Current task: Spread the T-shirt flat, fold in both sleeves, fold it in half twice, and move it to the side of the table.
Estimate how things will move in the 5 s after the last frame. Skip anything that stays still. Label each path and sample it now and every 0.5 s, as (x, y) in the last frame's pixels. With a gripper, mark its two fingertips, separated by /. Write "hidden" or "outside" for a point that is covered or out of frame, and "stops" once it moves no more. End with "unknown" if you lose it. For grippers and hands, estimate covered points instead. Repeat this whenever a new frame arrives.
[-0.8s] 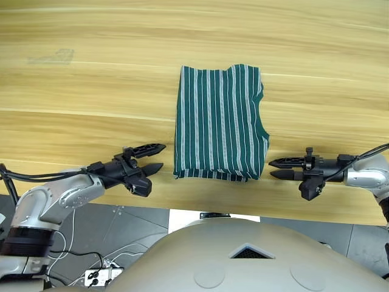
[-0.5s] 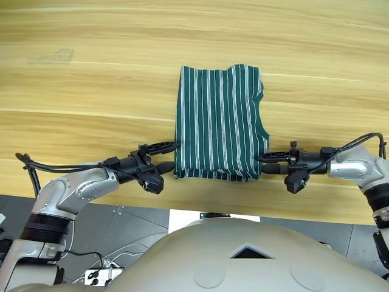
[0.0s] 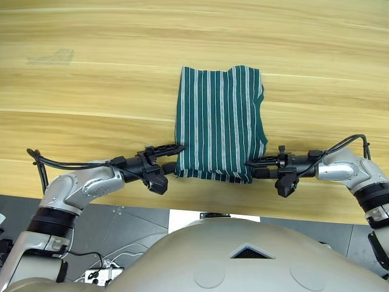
green striped T-shirt: (219, 124) (219, 125) (218, 123) (215, 130) (212, 137) (208, 144) (201, 137) (193, 129) (191, 127) stops
left gripper: (185, 147)/(182, 165) (187, 159)/(185, 162) (186, 157)/(185, 159) (181, 151)/(180, 153) (175, 145)/(175, 148) (170, 139)/(171, 142) (162, 128)/(170, 134) (154, 114)/(169, 124) (135, 92)/(165, 106) (124, 88)/(163, 105) (123, 97)/(159, 116)
right gripper: (245, 163)/(246, 173) (243, 167)/(244, 171) (241, 164)/(242, 166) (240, 147)/(241, 150) (240, 131)/(239, 134) (239, 115)/(238, 118) (240, 102)/(230, 116) (243, 87)/(224, 113) (223, 87)/(209, 117) (217, 105)/(209, 123) (215, 109)/(213, 114)

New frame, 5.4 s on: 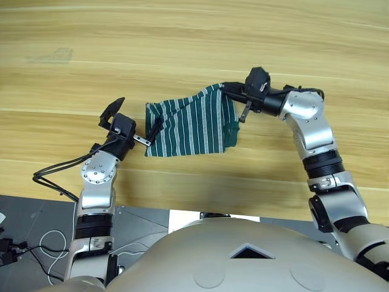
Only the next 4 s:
green striped T-shirt: (193, 123) (193, 122) (193, 121) (193, 121) (193, 121) (255, 89) (299, 98) (342, 108) (377, 116)
left gripper: (125, 97)/(161, 118) (130, 98)/(165, 119) (121, 79)/(160, 99) (84, 50)/(133, 65) (55, 44)/(108, 52) (55, 55)/(108, 60) (79, 48)/(130, 55) (102, 41)/(152, 49) (121, 36)/(170, 44)
right gripper: (219, 85)/(219, 88) (251, 32)/(241, 40) (251, 24)/(235, 38) (209, 60)/(199, 80) (180, 78)/(178, 99) (257, 67)/(254, 74) (272, 51)/(262, 57) (287, 35)/(269, 40) (300, 22)/(275, 26)

